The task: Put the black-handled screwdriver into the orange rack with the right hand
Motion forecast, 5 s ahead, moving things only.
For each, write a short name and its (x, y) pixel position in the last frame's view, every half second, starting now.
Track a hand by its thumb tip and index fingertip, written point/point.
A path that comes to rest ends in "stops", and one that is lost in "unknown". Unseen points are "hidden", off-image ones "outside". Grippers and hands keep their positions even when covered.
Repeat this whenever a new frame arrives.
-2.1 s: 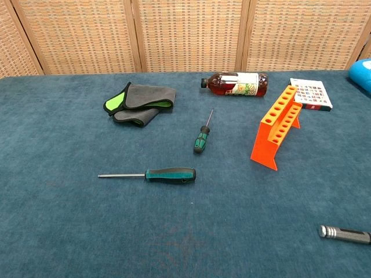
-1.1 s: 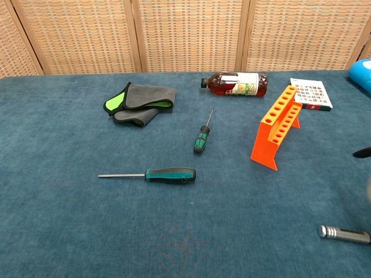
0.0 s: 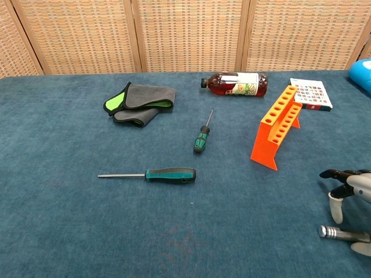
black-handled screwdriver with silver cap: (358, 236) (359, 233) (344, 182) (311, 72) (271, 43) (268, 54) (267, 60) (265, 59) (263, 61) stops
five-fingered robot hand: (352, 247)/(339, 222) (355, 241)/(350, 225) (336, 190)/(334, 174) (307, 76)/(311, 57) (266, 40)/(271, 28) (263, 50)/(269, 39) (263, 55)/(268, 44) (260, 54)/(266, 44) (258, 57)/(264, 46) stops

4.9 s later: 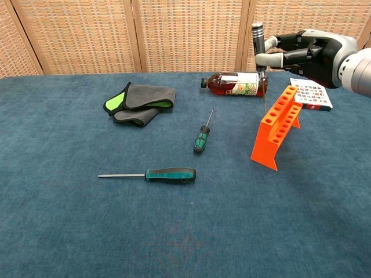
black-handled screwdriver with silver cap: (261, 64) (263, 59) (270, 67) (277, 76) (289, 80) (291, 88) (286, 97) (281, 102) (280, 104) (280, 107) (279, 109)
five-fingered robot hand: (256, 60)/(262, 49) (259, 55)/(264, 45) (265, 63)/(271, 52) (274, 73)/(281, 62) (288, 77)/(298, 66) (291, 85)/(301, 74) (285, 95)/(295, 82) (279, 101)/(287, 86) (278, 102)/(286, 87) (278, 107)/(287, 86) (277, 115)/(277, 76)

